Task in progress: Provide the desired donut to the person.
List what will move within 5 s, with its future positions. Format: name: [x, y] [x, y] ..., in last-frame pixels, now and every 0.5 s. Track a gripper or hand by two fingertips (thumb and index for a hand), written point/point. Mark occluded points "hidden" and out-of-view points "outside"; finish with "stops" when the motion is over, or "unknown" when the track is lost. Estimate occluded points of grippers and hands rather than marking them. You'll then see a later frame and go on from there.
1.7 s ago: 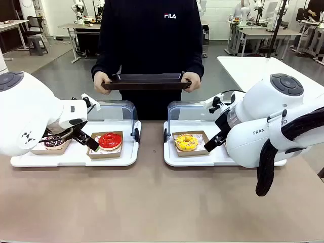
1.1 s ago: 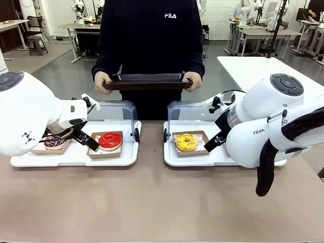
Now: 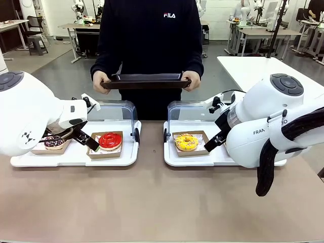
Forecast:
hand on the left: [109, 82]/[107, 91] [109, 81]/[107, 90] [109, 81]/[106, 90] [108, 81]/[106, 90] [108, 81]/[106, 90] [108, 80]/[106, 90] [105, 81]/[101, 90] [87, 84]/[77, 92] [70, 87]/[52, 93] [58, 91]/[40, 100] [58, 92]/[40, 100]
robot's left gripper: [98, 149]/[81, 139] [93, 146]/[77, 134] [53, 139]/[41, 128] [23, 135]/[16, 122] [5, 128]/outside outside outside stops
robot's right gripper: [224, 138]/[207, 149] [231, 127]/[214, 139] [267, 111]/[259, 126] [278, 105]/[275, 119] [284, 100]/[282, 113] [281, 94]/[280, 109] stops

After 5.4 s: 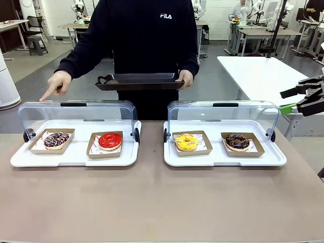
chocolate sprinkle-striped donut in cardboard box: [52, 141] [52, 141] [52, 141] [52, 141] [52, 141] [52, 141] [52, 141] [51, 141] [50, 141] [50, 139] [41, 131]
dark brown serving tray: [140, 82] [145, 83] [147, 83] stops
hand on the left: [59, 93]/[40, 100] [60, 93]/[40, 100] [61, 94]/[40, 100] [61, 94]/[40, 100] [61, 94]/[40, 100] [61, 94]/[40, 100] [61, 94]/[40, 100] [62, 94]/[40, 100] [62, 94]/[40, 100] [62, 94]/[40, 100] [74, 86]/[56, 88]
hand on the right: [177, 81]/[180, 89] [181, 82]/[185, 90] [184, 80]/[187, 89] [183, 79]/[187, 89] stops
robot's left gripper: outside outside [15, 164]/[14, 148] [19, 168]/[24, 148] [28, 161]/[31, 141] [32, 158]/[35, 140] [32, 161]/[35, 148] [32, 159]/[34, 153] [33, 155]/[33, 155] [33, 149]/[33, 149] [22, 148]/[22, 148]

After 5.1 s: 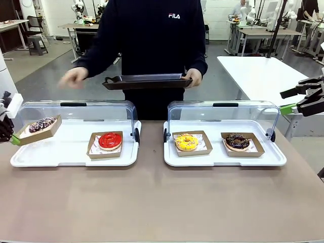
chocolate sprinkle-striped donut in cardboard box: [39, 130] [33, 125] [18, 129] [7, 109] [8, 109] [9, 109] [9, 109] [9, 109] [9, 109] [44, 101] [88, 90]
dark brown serving tray: [147, 82] [146, 84] [149, 84] [148, 84] [147, 84] [146, 85] [144, 90] [142, 94] stops
hand on the left: [76, 84]/[59, 86] [110, 84]/[102, 87] [112, 85]/[105, 88] [111, 85]/[104, 88] [111, 85]/[103, 88] [107, 85]/[100, 89] [98, 87]/[93, 93] [91, 88]/[86, 96] stops
hand on the right: [182, 78]/[188, 87] [180, 82]/[188, 90] [183, 83]/[191, 90] [182, 83]/[190, 90] [181, 83]/[190, 90] [184, 85]/[191, 91] [190, 88]/[195, 94] [194, 91]/[198, 97] stops
robot's left gripper: [20, 145]/[20, 145] [10, 138]/[10, 137] outside outside outside outside outside outside outside [2, 96]/[2, 96] [82, 77]/[82, 77]

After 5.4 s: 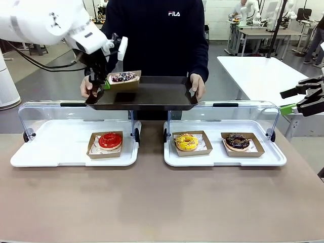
chocolate sprinkle-striped donut in cardboard box: [124, 81] [125, 89] [124, 90] [124, 90] [124, 90] [124, 89] [127, 84] [130, 78] [133, 79] [135, 81] [135, 81]
dark brown serving tray: [143, 93] [143, 93] [143, 93] [143, 93] [143, 93] [143, 92] [145, 87] [147, 82] [149, 82] [151, 84] [150, 84]
hand on the left: [90, 88]/[86, 97] [90, 88]/[86, 97] [90, 88]/[86, 97] [90, 88]/[86, 97] [90, 88]/[86, 97] [91, 87]/[87, 96] [96, 82]/[92, 90] [100, 77]/[96, 85] [106, 77]/[102, 85] [110, 80]/[106, 87] [112, 81]/[106, 88]
hand on the right: [194, 91]/[198, 98] [194, 91]/[198, 98] [194, 91]/[198, 98] [194, 91]/[198, 98] [194, 91]/[198, 98] [194, 89]/[198, 97] [194, 83]/[198, 91] [194, 77]/[197, 85] [192, 78]/[196, 85] [190, 82]/[195, 87] [190, 85]/[194, 88]
robot's left gripper: [108, 86]/[108, 86] [108, 99]/[110, 92] [105, 96]/[108, 88] [102, 99]/[108, 83] [99, 101]/[105, 85] [100, 100]/[106, 84] [100, 100]/[106, 84] [83, 85]/[88, 69] [18, 101]/[23, 85] [3, 121]/[6, 104] outside

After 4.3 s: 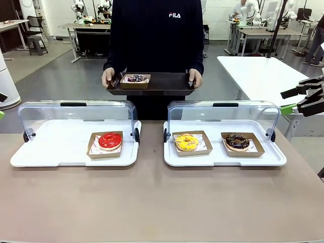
chocolate sprinkle-striped donut in cardboard box: [135, 81] [135, 82] [135, 81] [135, 81] [135, 81] [131, 81] [127, 81] [123, 80] [125, 80] [129, 80] [130, 80]
dark brown serving tray: [151, 84] [150, 85] [150, 84] [150, 84] [150, 84] [146, 84] [142, 83] [137, 83] [140, 83] [143, 83] [143, 84]
hand on the left: [109, 79]/[106, 87] [112, 80]/[106, 88] [112, 81]/[106, 87] [112, 82]/[106, 87] [111, 83]/[106, 87] [107, 82]/[102, 86] [103, 82]/[98, 86] [99, 82]/[94, 85] [102, 82]/[97, 85] [105, 82]/[100, 86] [106, 83]/[101, 86]
hand on the right: [191, 80]/[196, 87] [190, 86]/[194, 88] [190, 85]/[194, 88] [190, 85]/[194, 88] [190, 85]/[194, 88] [189, 86]/[194, 93] [188, 87]/[194, 99] [188, 87]/[193, 103] [188, 87]/[193, 103] [187, 88]/[193, 103] [185, 89]/[193, 103]
robot's left gripper: [3, 116]/[7, 100] outside/[2, 99] outside stops
robot's right gripper: [282, 97]/[281, 111] [282, 97]/[281, 111] [282, 97]/[281, 111] [282, 97]/[281, 111] [282, 97]/[281, 111] [282, 97]/[281, 111] [282, 97]/[281, 111] [282, 97]/[281, 111] [282, 97]/[281, 111] [282, 97]/[281, 111] [250, 104]/[250, 121]

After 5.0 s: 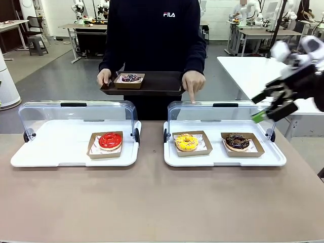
yellow donut in cardboard box: [191, 143] [191, 143] [191, 143] [191, 143] [191, 143] [191, 143] [195, 142] [199, 141] [206, 122] [211, 107] [211, 104]
hand on the right: [185, 89]/[193, 103] [185, 89]/[193, 103] [186, 89]/[193, 103] [186, 89]/[193, 103] [185, 89]/[193, 103] [185, 90]/[193, 103] [185, 90]/[193, 103] [185, 90]/[193, 103] [185, 89]/[193, 102] [186, 88]/[192, 99] [186, 85]/[191, 94]
robot's right gripper: [250, 104]/[250, 121] [207, 131]/[210, 150] [205, 138]/[209, 157] [202, 137]/[207, 155] [203, 145]/[206, 157] [203, 152]/[204, 155] [205, 152]/[205, 152] [213, 147]/[214, 148] [227, 143]/[227, 143] [236, 115]/[236, 115] [236, 114]/[236, 114]

